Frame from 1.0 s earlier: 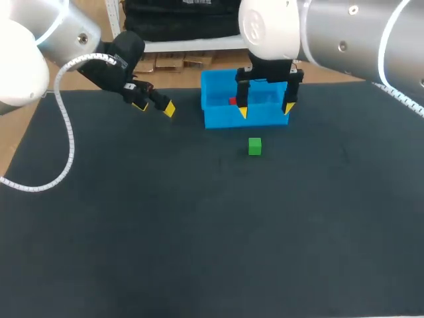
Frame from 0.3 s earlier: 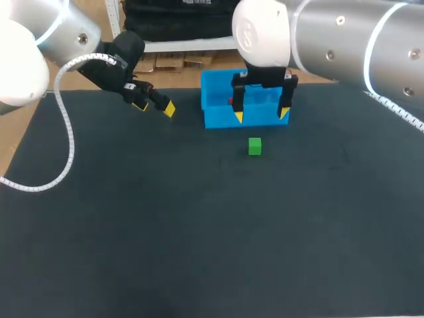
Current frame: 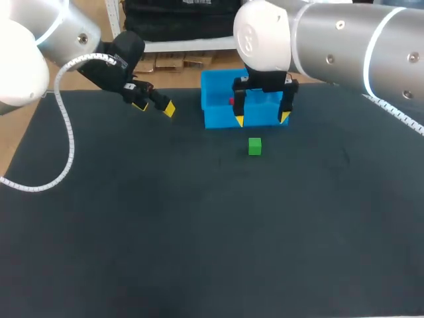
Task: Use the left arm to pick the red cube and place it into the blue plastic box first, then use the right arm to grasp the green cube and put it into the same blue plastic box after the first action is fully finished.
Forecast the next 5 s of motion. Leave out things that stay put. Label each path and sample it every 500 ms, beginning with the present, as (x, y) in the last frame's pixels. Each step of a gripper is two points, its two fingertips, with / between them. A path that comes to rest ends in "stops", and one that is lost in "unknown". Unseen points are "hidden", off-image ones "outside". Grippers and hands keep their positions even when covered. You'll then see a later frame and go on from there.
robot's right gripper: (243, 125)/(279, 122) (241, 134)/(276, 131) (235, 137)/(270, 136) (240, 140)/(275, 138) (239, 143)/(274, 141) (238, 148)/(273, 146) (240, 152)/(274, 150) stops

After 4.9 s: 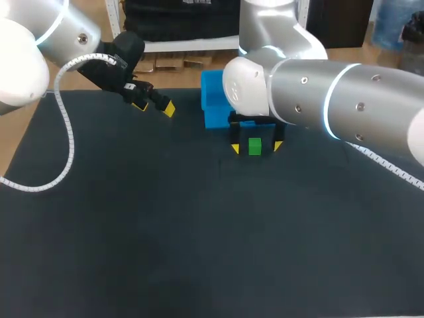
green cube: (255, 146) (255, 146) (255, 143) (255, 134) (257, 123) (260, 115) (264, 100) (268, 84) (268, 71) (263, 59) hidden
robot's right gripper: (239, 152)/(273, 150) (246, 153)/(263, 152) (248, 149)/(260, 149) (249, 141)/(261, 140) (250, 131)/(263, 130) (254, 124)/(266, 122) (257, 110)/(270, 109) (260, 91)/(273, 90) (260, 80)/(273, 78) (255, 66)/(267, 65) (254, 63)/(266, 62)

